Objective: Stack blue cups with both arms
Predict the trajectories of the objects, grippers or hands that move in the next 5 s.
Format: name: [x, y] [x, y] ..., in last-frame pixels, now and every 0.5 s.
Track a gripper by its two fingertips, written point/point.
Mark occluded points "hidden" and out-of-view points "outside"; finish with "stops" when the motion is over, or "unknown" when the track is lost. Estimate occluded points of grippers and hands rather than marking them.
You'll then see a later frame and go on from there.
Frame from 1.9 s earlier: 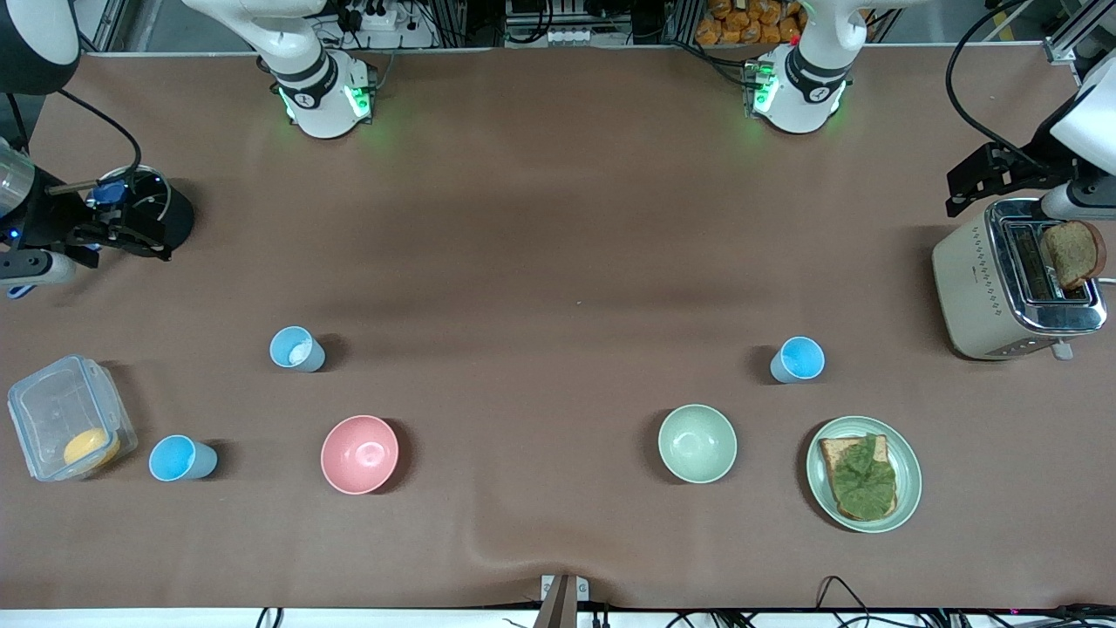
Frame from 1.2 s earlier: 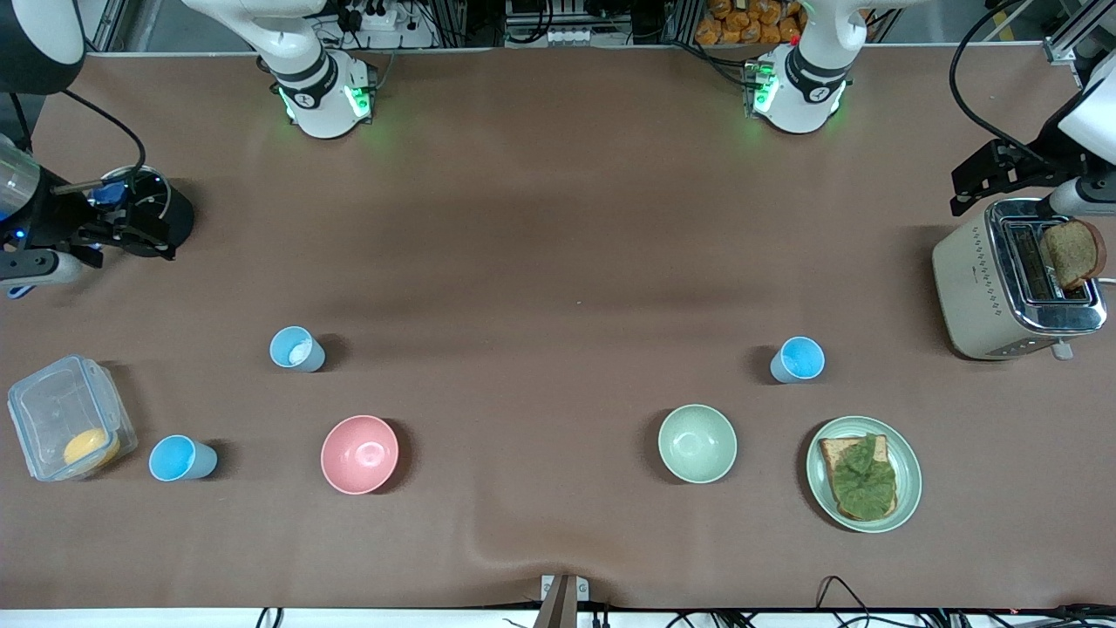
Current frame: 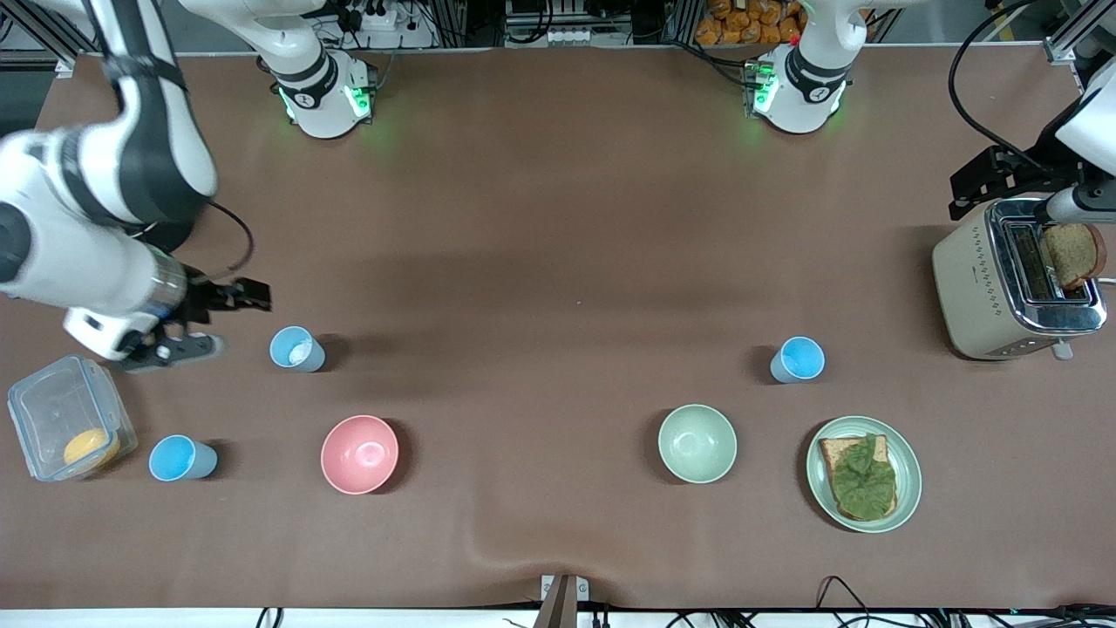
pale blue cup: [296, 349] [296, 349] [296, 349] [296, 349] hidden hidden hidden hidden hidden [525, 293] [525, 293]
robot's left gripper: [954, 215]/[1033, 218] [953, 215]/[1032, 218] [952, 219]/[1031, 222] [984, 222]/[1069, 220] [1008, 222]/[1101, 215] [1006, 221]/[1101, 215] [962, 255]/[1044, 253] [896, 291]/[961, 293] [875, 321]/[931, 320] [819, 323]/[868, 325] [813, 338]/[860, 340]
robot's right gripper: [213, 319]/[269, 307] [269, 344]/[320, 334] [282, 352]/[332, 346] [304, 339]/[331, 337] [303, 344]/[305, 344] [356, 322]/[358, 322] [480, 292]/[481, 292] [532, 298]/[533, 299] [537, 293]/[539, 294] [490, 299]/[528, 308] [319, 317]/[377, 318]

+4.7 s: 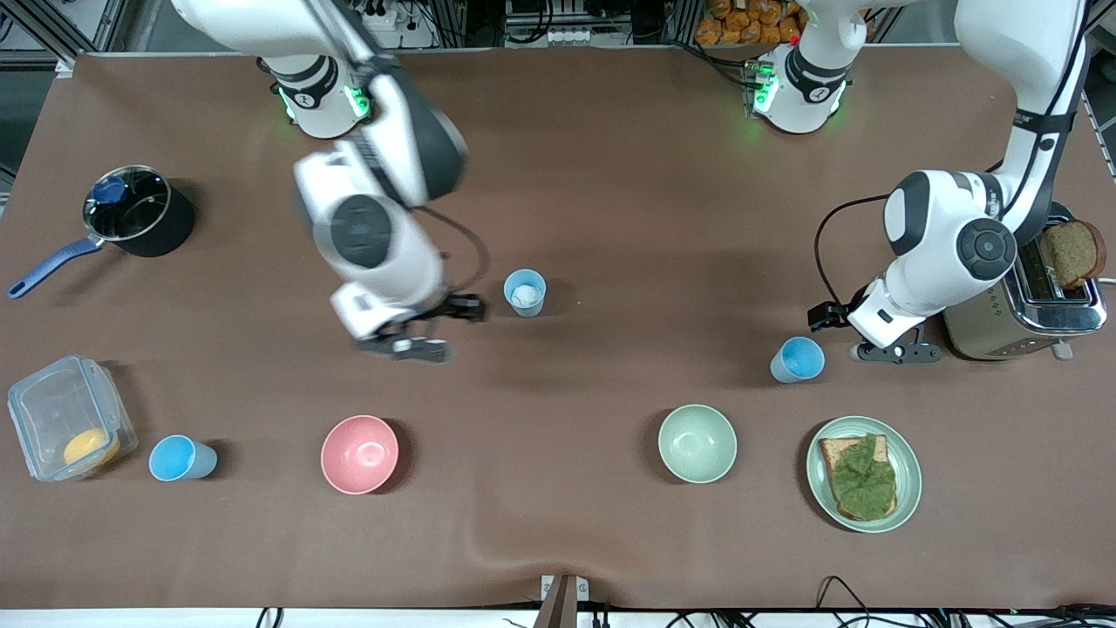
bright blue cup: [797, 359] [797, 359] [797, 359] [797, 362] [805, 373] [776, 380] [666, 349] [575, 297] [536, 268] [531, 272] [527, 275]
robot's left gripper: [815, 329]/[863, 330] [805, 345]/[852, 346] [796, 360]/[840, 362] [806, 366]/[818, 366] [819, 376]/[820, 376] [792, 381]/[794, 381] [684, 351]/[685, 351] [579, 284]/[581, 283] [555, 261]/[557, 261] [545, 263]/[547, 262] [544, 266]/[545, 266]
robot's right gripper: [414, 309]/[468, 317] [245, 331]/[304, 324] [165, 352]/[223, 346] [98, 322]/[162, 319] [84, 306]/[155, 301] [110, 284]/[174, 280] stops

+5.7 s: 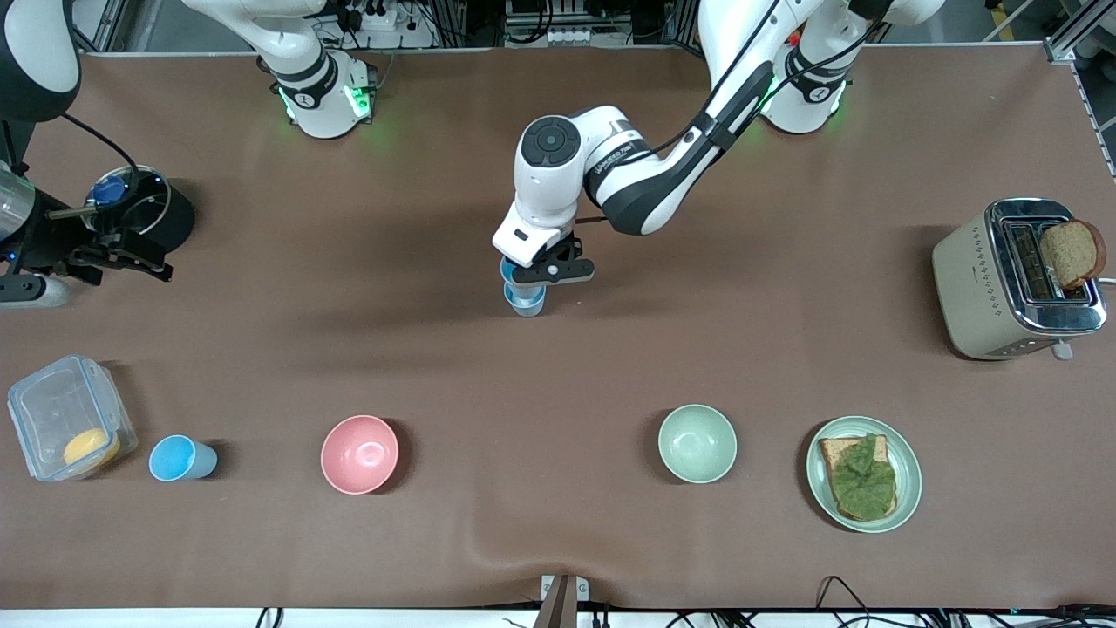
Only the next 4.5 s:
robot's left gripper: [539, 272]/[540, 272] [528, 277]/[550, 275] [540, 314]/[593, 303] [684, 356]/[742, 336] [825, 321]/[891, 309] [876, 249]/[947, 240] [901, 206]/[977, 203] [907, 197]/[983, 197] [908, 197]/[985, 197] [935, 198]/[1012, 196]

